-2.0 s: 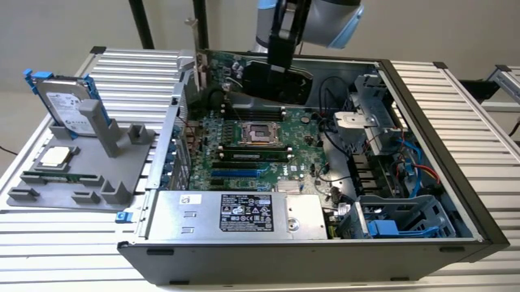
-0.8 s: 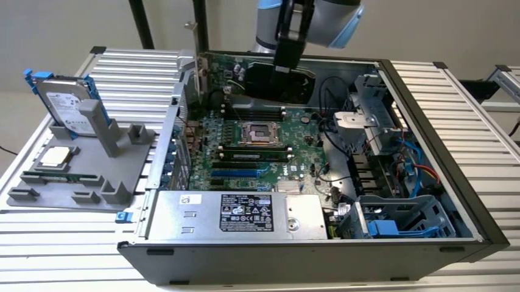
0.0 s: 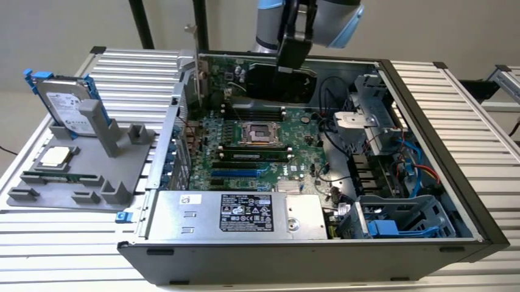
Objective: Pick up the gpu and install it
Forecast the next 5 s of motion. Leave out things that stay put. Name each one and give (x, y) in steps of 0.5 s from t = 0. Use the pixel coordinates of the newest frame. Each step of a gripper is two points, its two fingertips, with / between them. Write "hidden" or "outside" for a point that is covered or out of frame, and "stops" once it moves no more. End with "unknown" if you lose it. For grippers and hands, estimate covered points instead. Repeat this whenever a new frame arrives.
graphics card: (256, 78) (256, 79) (256, 79) (256, 80) (256, 81) (256, 81) (256, 83) (256, 86) (256, 88) stops
gripper: (279, 80)/(279, 80) (280, 80)/(280, 80) (280, 81)/(280, 81) (281, 81)/(281, 81) (281, 81)/(281, 81) (281, 81)/(281, 81) (280, 83)/(280, 83) (280, 85)/(280, 85) (280, 87)/(280, 87) stops

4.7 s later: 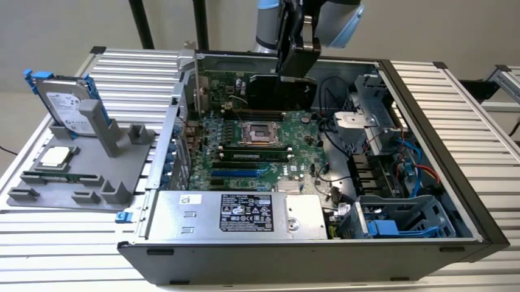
gripper: (280, 90)/(280, 90) (280, 92)/(280, 92) (280, 93)/(280, 93) (280, 93)/(280, 93) (280, 94)/(280, 94) (279, 95)/(279, 95) (279, 97)/(279, 97) stops

